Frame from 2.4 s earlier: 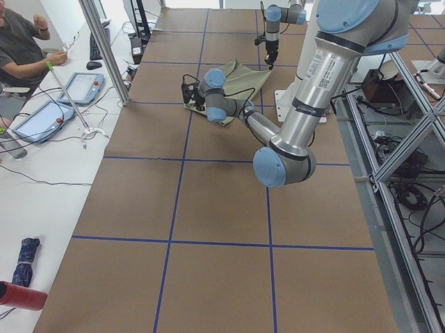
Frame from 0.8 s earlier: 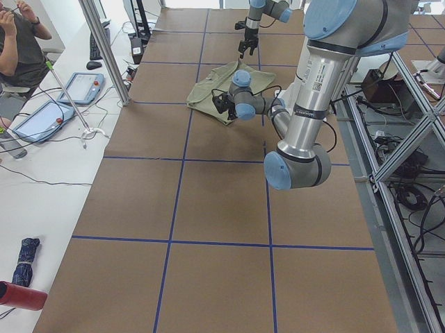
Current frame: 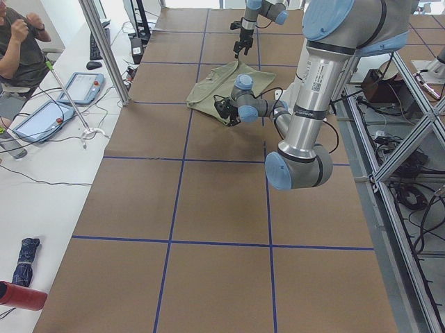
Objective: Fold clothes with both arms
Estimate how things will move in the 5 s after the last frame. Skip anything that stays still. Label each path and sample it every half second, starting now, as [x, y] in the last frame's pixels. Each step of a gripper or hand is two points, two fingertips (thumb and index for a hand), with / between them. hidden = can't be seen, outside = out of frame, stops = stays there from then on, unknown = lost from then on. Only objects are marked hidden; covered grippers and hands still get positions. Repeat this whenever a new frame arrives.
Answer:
olive green shirt: [227, 90] [227, 90] [227, 90] [220, 95] [210, 101] [200, 108] [194, 112] stops
human hand on the left: [24, 23]/[23, 20] [38, 49]/[38, 49] [50, 74]/[53, 77] [51, 73]/[53, 75] [51, 69]/[54, 71] [52, 66]/[55, 66] [52, 66]/[55, 67] [50, 72]/[53, 74] stops
human hand on the right: [29, 17]/[28, 15] [45, 38]/[45, 38] [60, 57]/[62, 60] stops
robot's left gripper: [230, 126]/[226, 119] [227, 126]/[224, 121] [223, 124]/[223, 124] [190, 127]/[190, 126] [151, 125]/[151, 125] [141, 125]/[141, 125] [140, 125]/[139, 124] [148, 123]/[147, 118] [152, 128]/[152, 122] stops
robot's right gripper: [237, 60]/[245, 57] [237, 60]/[246, 57] [238, 61]/[246, 57] [238, 61]/[246, 58] [235, 60]/[243, 57] [231, 60]/[239, 58] [226, 68]/[235, 66] [226, 81]/[231, 75] [231, 94]/[230, 85] [234, 100]/[230, 90] [236, 100]/[231, 89]

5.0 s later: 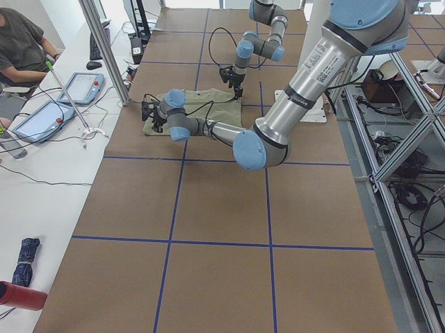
robot's left gripper: [154, 128]/[154, 122] [155, 128]/[155, 122] [156, 126]/[156, 120] [160, 126]/[160, 120] [160, 127]/[160, 121] [161, 127]/[161, 121] [161, 126]/[161, 120] [163, 126]/[163, 119] stops
robot's right gripper: [236, 100]/[231, 89] [235, 86]/[229, 76] [235, 86]/[229, 76] [226, 97]/[221, 86] [224, 101]/[219, 90] [225, 86]/[219, 76] [221, 87]/[216, 76] [203, 95]/[199, 83] [193, 100]/[191, 88] [186, 90]/[183, 78] [184, 82]/[182, 72]

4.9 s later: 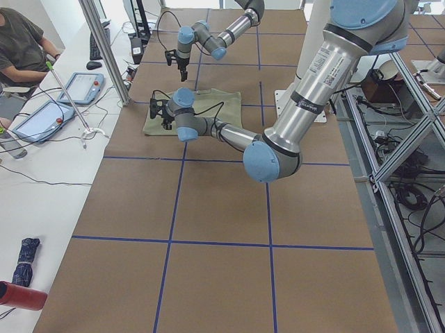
olive green shirt: [195, 112] [195, 112] [195, 112] [195, 112] [195, 112] [195, 112] [198, 111] [205, 109] [211, 108] stops
robot's left gripper: [164, 124]/[164, 118] [169, 121]/[169, 114] [172, 121]/[172, 114] [173, 121]/[173, 114] [173, 121]/[173, 114] [173, 121]/[173, 115] [174, 121]/[174, 114] [191, 114]/[190, 107] [224, 121]/[222, 113] [247, 132]/[243, 123] [254, 129]/[249, 121]
robot's right gripper: [184, 82]/[180, 71] [199, 88]/[200, 79] [221, 96]/[227, 90] [230, 98]/[239, 94] [233, 99]/[241, 95] [236, 99]/[238, 98] [237, 96]/[237, 96] [249, 91]/[250, 91] [255, 91]/[256, 91] stops

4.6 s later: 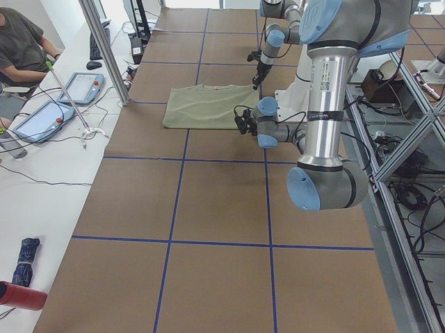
olive green shirt: [211, 108] [211, 108] [211, 108] [211, 108] [211, 107] [213, 104] [212, 103] [208, 104] [203, 105] [200, 106] [197, 107]
robot's left gripper: [249, 132]/[245, 123] [255, 129]/[250, 121] [259, 130]/[254, 122] [259, 129]/[255, 124] [257, 124]/[257, 124] [262, 106]/[262, 106] [256, 96]/[256, 96] [231, 99]/[230, 98] [203, 102]/[203, 102] [185, 110]/[185, 110] [179, 116]/[179, 116]
robot's right gripper: [255, 90]/[256, 90] [255, 90]/[256, 90] [255, 90]/[256, 90] [255, 90]/[256, 90] [255, 90]/[256, 89] [257, 80]/[257, 80] [245, 73]/[245, 73] [221, 74]/[221, 74] [201, 81]/[201, 81] [192, 85]/[193, 85] [189, 87]/[191, 87]

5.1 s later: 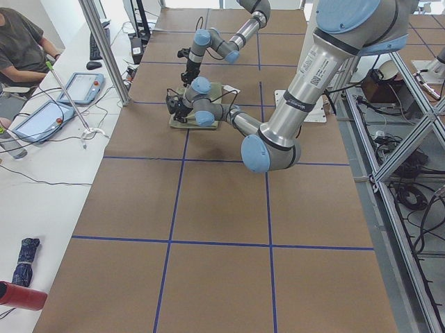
olive green shirt: [197, 108] [191, 113] stops
robot's left gripper: [175, 120]/[174, 119] [156, 127]/[156, 124] [152, 130]/[151, 118] [144, 150]/[150, 133] [126, 183]/[139, 166] [143, 215]/[155, 194] [154, 220]/[165, 198] [164, 221]/[172, 198] [171, 215]/[177, 191] [174, 214]/[179, 191] [175, 212]/[181, 189]
robot's right gripper: [185, 88]/[189, 86] [170, 74]/[178, 71] [169, 66]/[177, 62] [177, 44]/[181, 38] [193, 23]/[194, 16] [205, 12]/[205, 6] [211, 11]/[211, 6] [214, 11]/[214, 5] stops

